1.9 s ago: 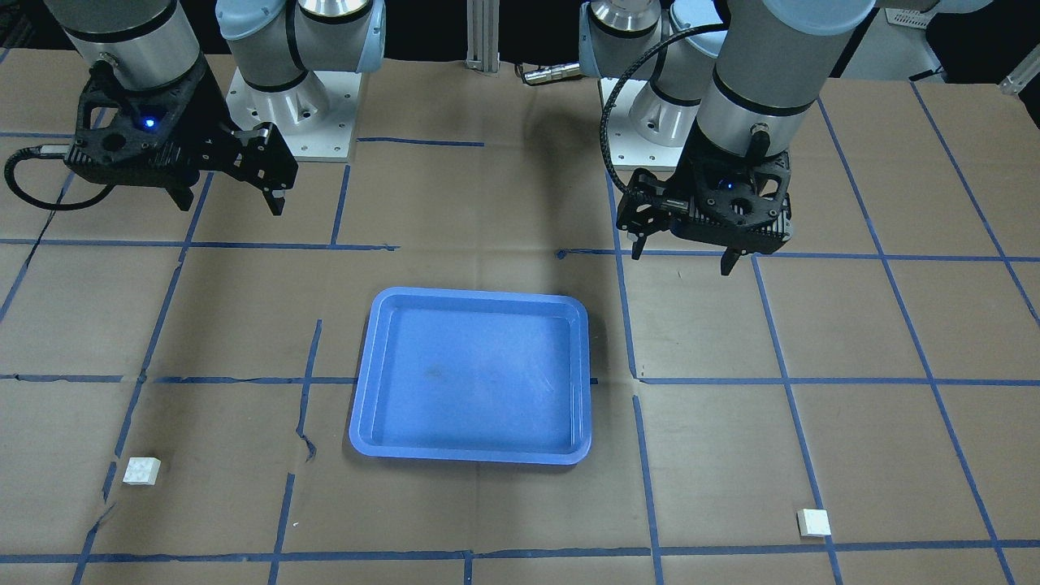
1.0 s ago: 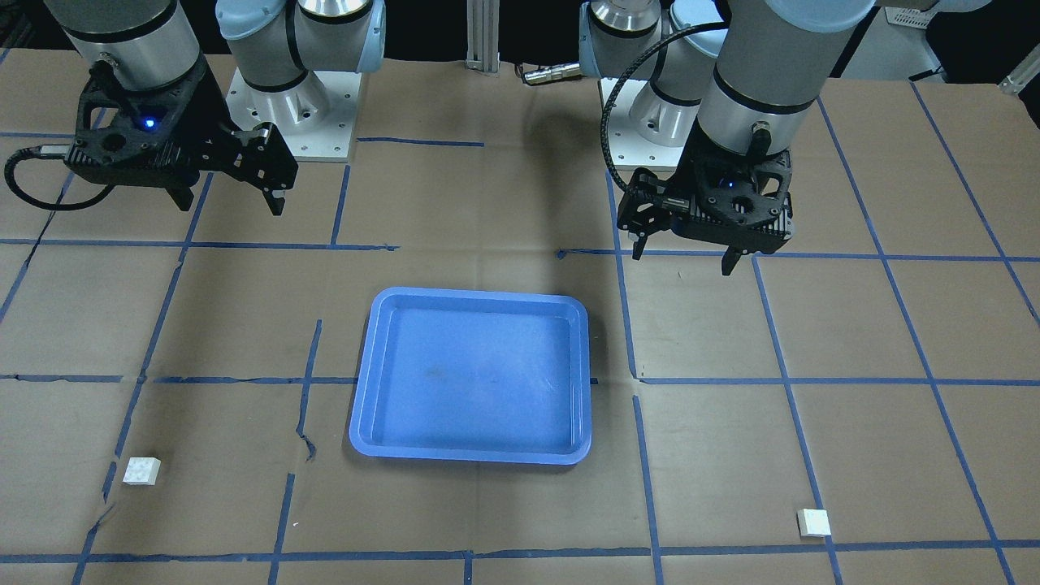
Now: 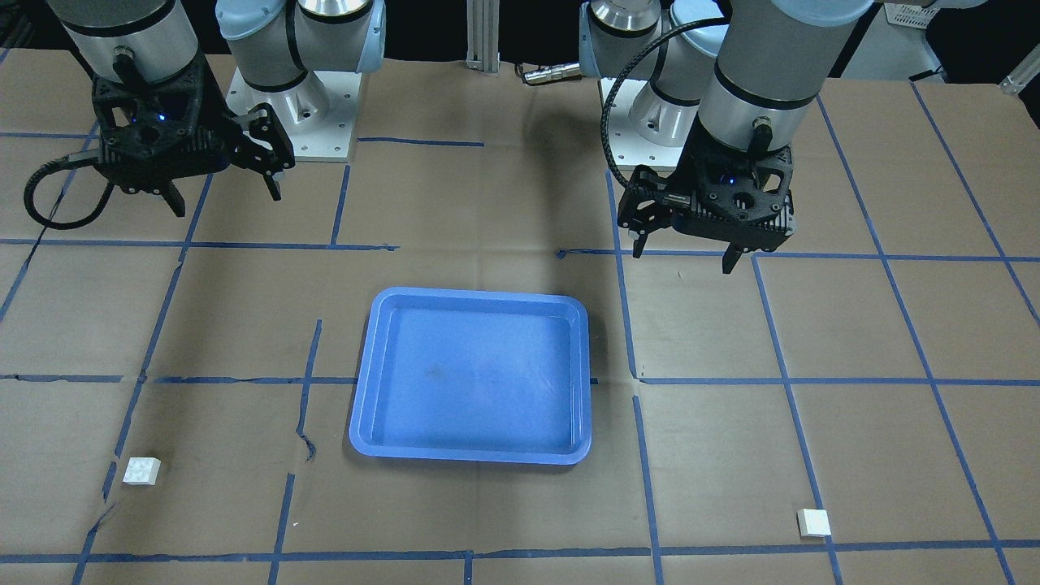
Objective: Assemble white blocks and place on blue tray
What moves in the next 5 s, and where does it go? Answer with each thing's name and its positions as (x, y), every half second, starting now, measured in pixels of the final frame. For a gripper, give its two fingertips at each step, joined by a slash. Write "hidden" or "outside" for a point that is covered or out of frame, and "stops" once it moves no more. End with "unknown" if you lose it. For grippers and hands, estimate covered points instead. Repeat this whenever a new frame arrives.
robot's left gripper: (718, 268)/(638, 253) (719, 268)/(639, 253) (718, 275)/(640, 249) (713, 295)/(652, 247) (731, 320)/(693, 259) (804, 361)/(774, 296) (842, 422)/(816, 357) (835, 452)/(811, 388) (835, 488)/(814, 424) (838, 534)/(821, 468) (819, 547)/(808, 483)
robot's right gripper: (274, 197)/(187, 211) (222, 188)/(143, 231) (111, 212)/(49, 275) (52, 252)/(2, 323) (35, 329)/outside (72, 390)/(42, 464) (103, 422)/(78, 492) (125, 431)/(103, 497) (142, 426)/(122, 490) (151, 425)/(132, 488) (151, 433)/(134, 489)

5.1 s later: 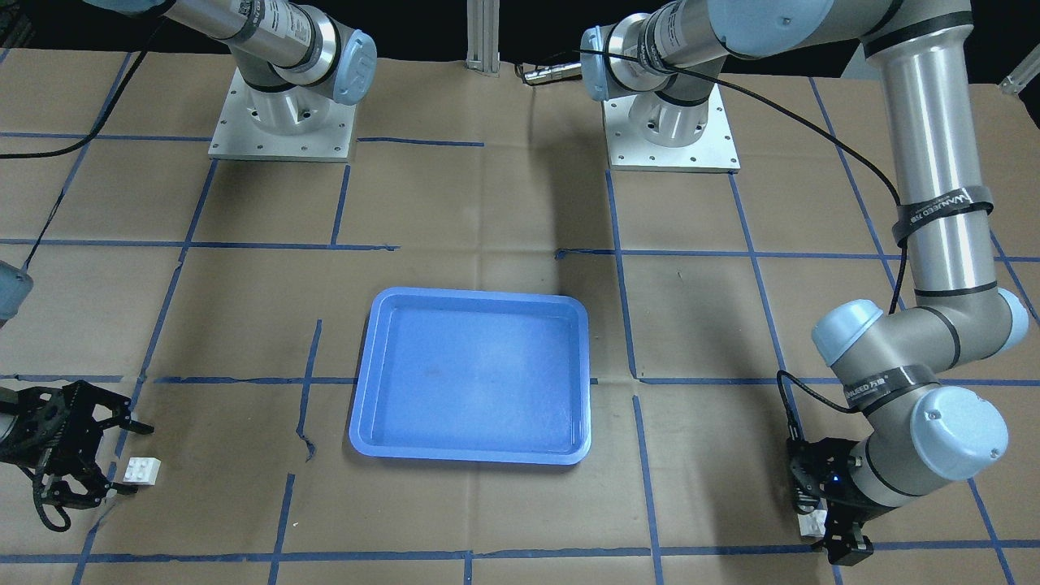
white block: (141, 471) (143, 468) (137, 466) (128, 465) (120, 465) (143, 439) (200, 394) (249, 381) (295, 375) (355, 373) (407, 368)
white block: (814, 523) (815, 518) (749, 486) (643, 437) (537, 388) (505, 375) (487, 368) stops
robot's left gripper: (815, 545)/(804, 483) (810, 531)/(803, 498) (789, 517)/(783, 492) (655, 484)/(653, 459) (532, 399)/(533, 376) (502, 379)/(502, 358) (483, 375)/(483, 355) (485, 375)/(485, 354) (491, 390)/(490, 338) (546, 357)/(535, 299) (590, 301)/(556, 246)
robot's right gripper: (151, 434)/(134, 489) (147, 444)/(133, 488) (145, 455)/(137, 480) (131, 462)/(123, 488) (119, 458)/(110, 484) (141, 431)/(133, 458) (196, 386)/(191, 412) (250, 366)/(247, 391) (290, 364)/(287, 389) (348, 367)/(344, 390) (413, 356)/(410, 378)

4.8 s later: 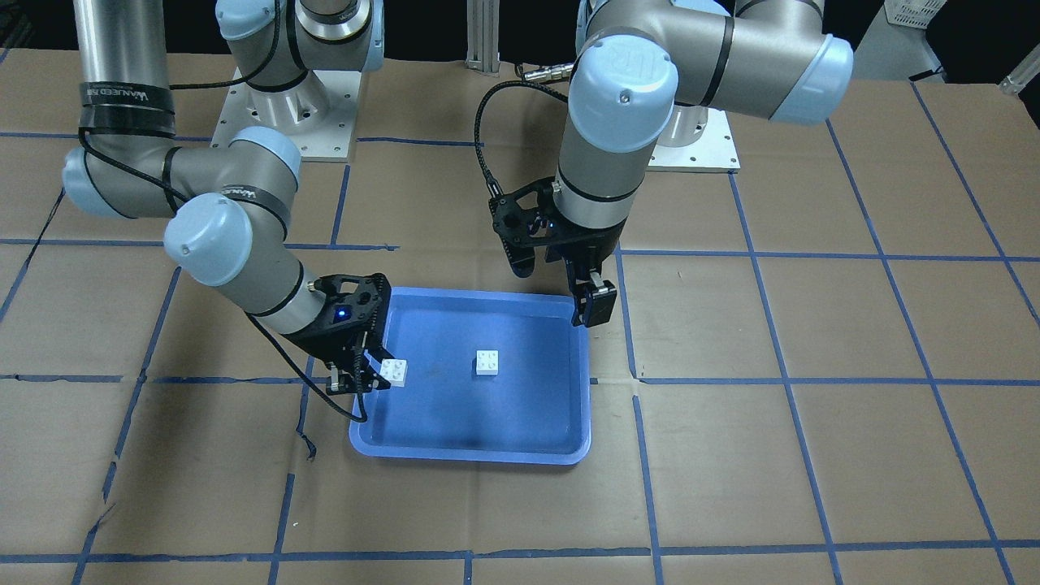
white block: (392, 372) (428, 363) (446, 359) (452, 360) (459, 361) stops
robot's left gripper: (575, 322)/(552, 264) (625, 284)/(570, 238) (689, 255)/(612, 236) (705, 248)/(625, 242) stops
robot's right gripper: (387, 363)/(383, 385) (434, 351)/(430, 372) (447, 352)/(443, 372) (456, 351)/(454, 370) (458, 351)/(456, 371) (461, 352)/(458, 372) (464, 353)/(460, 373) (464, 353)/(460, 373) (466, 352)/(462, 372) (469, 337)/(462, 380) (467, 337)/(457, 388)

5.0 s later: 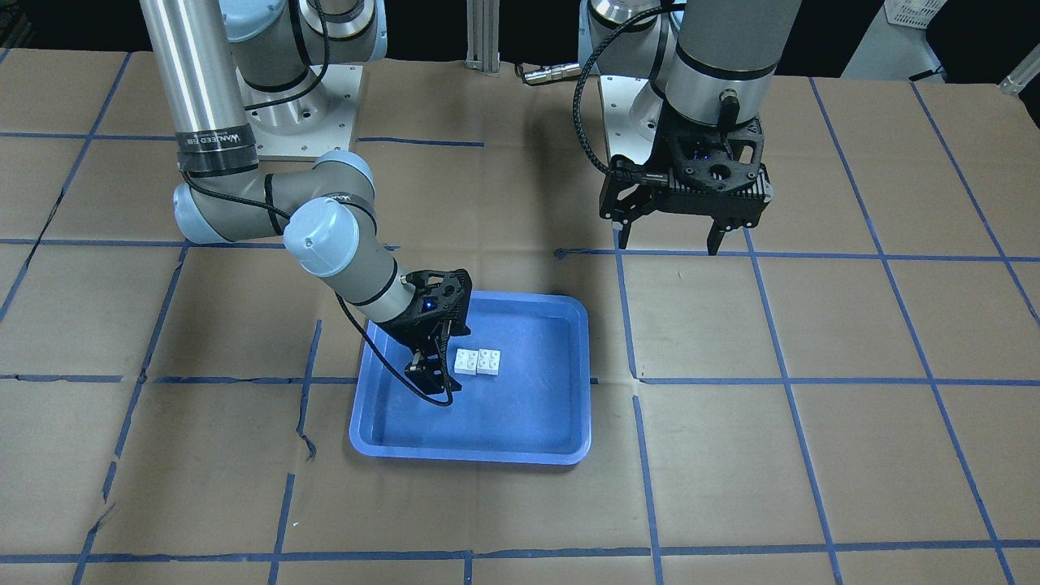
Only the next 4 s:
robot's right gripper: (467, 336)/(458, 387) (458, 343)/(446, 395) (445, 343)/(431, 396) (398, 346)/(376, 404) (364, 330)/(320, 384) (342, 316)/(275, 349) (303, 288)/(225, 299) (281, 250)/(197, 255) (272, 219)/(185, 222)

